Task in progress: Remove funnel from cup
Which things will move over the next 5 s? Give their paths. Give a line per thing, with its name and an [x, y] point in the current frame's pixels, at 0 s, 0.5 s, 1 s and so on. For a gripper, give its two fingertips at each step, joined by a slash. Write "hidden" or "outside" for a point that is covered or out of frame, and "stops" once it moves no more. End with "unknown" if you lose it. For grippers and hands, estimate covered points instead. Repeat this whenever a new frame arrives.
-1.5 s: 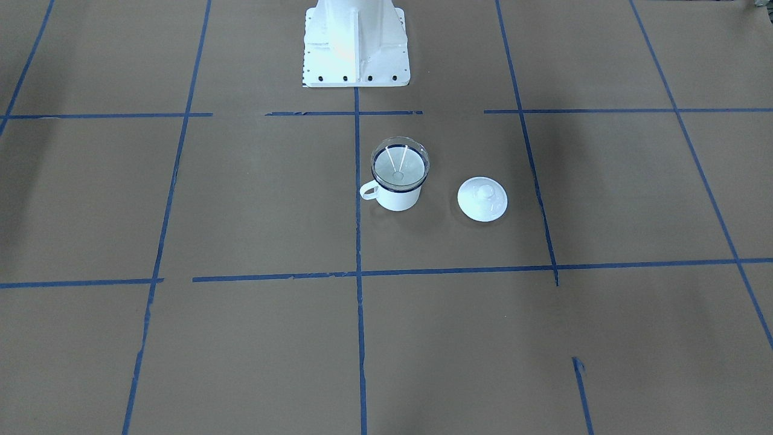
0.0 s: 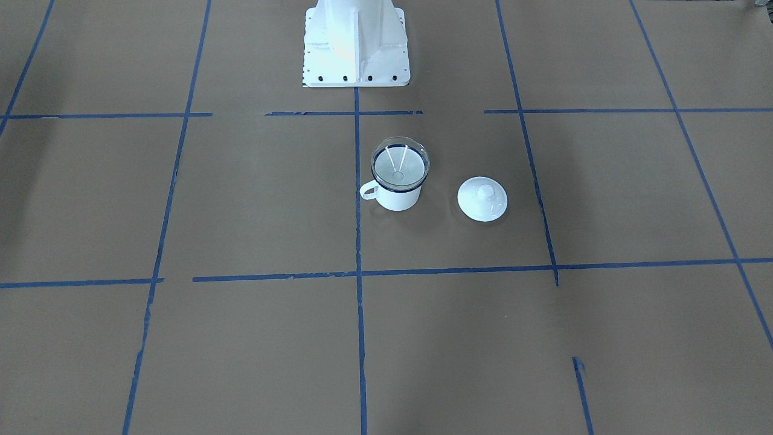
clear plastic funnel: [400, 163] [400, 163] [400, 163] [400, 163] [400, 163] [400, 163] [400, 163] [401, 161] [406, 153] [411, 146] [427, 173]
robot's left gripper: outside outside/[720, 230] [580, 225]/[531, 218] [454, 185]/[406, 188] [414, 169]/[368, 177] [398, 170]/[354, 180] [396, 169]/[354, 177] [384, 174]/[368, 177] [376, 159]/[375, 160] [376, 128]/[374, 129] [397, 170]/[396, 171]

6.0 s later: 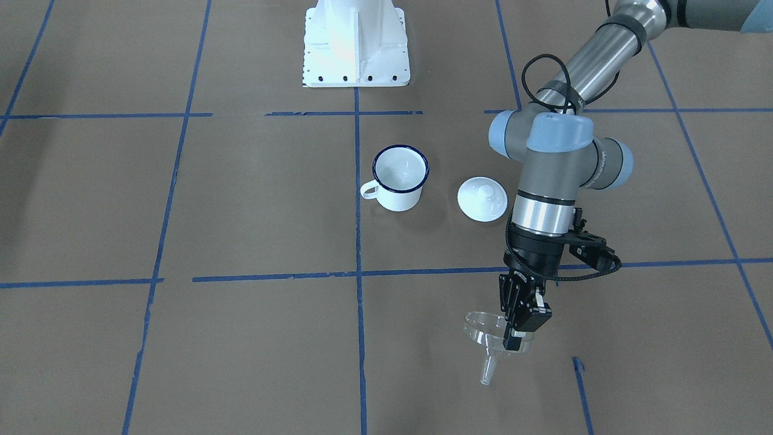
robot's left gripper: [509, 348]/[510, 349] [524, 356]/[525, 357] [522, 353]/[523, 354] [511, 337]/[523, 358] [501, 272]/[494, 297] [525, 211]/[482, 225] [496, 195]/[449, 197] [496, 191]/[453, 196] [509, 192]/[469, 197] [507, 192]/[467, 197] [496, 195]/[474, 198]

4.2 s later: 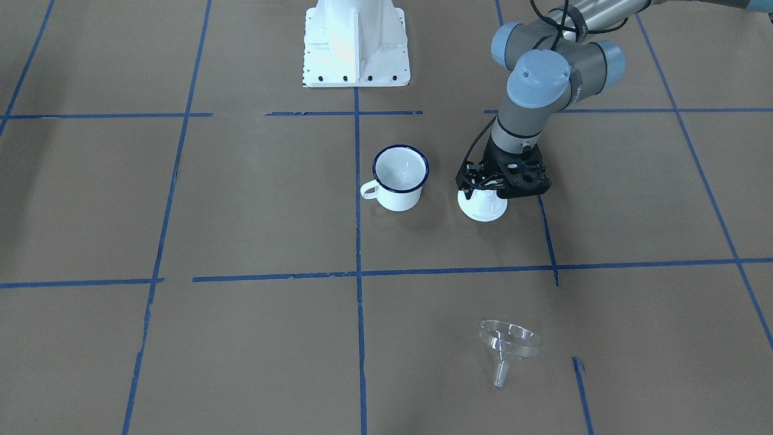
white round lid: [482, 198] [482, 198] [474, 190] [458, 175] [443, 160] [426, 162] [408, 165] [402, 167] stops
robot's left gripper: [509, 193]/[469, 197] [505, 193]/[468, 197] [492, 196]/[477, 197] [489, 182]/[474, 184] [459, 152]/[442, 155] [415, 159]/[399, 164] stops

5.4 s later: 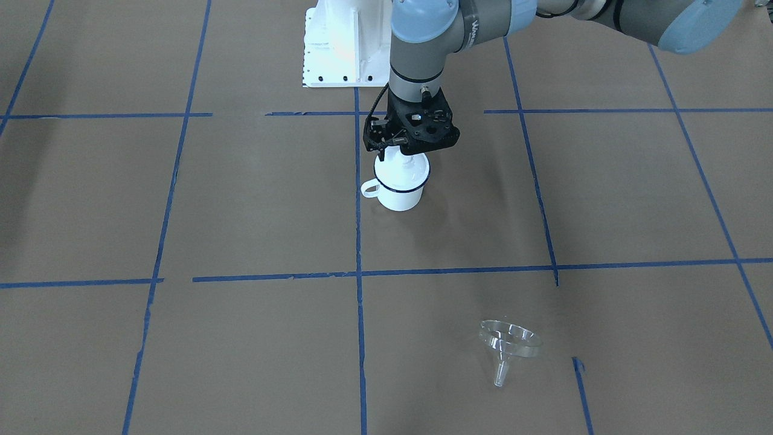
robot's left gripper: [426, 151]/[386, 160] [492, 153]/[443, 153] [667, 181]/[612, 172] outside outside stops

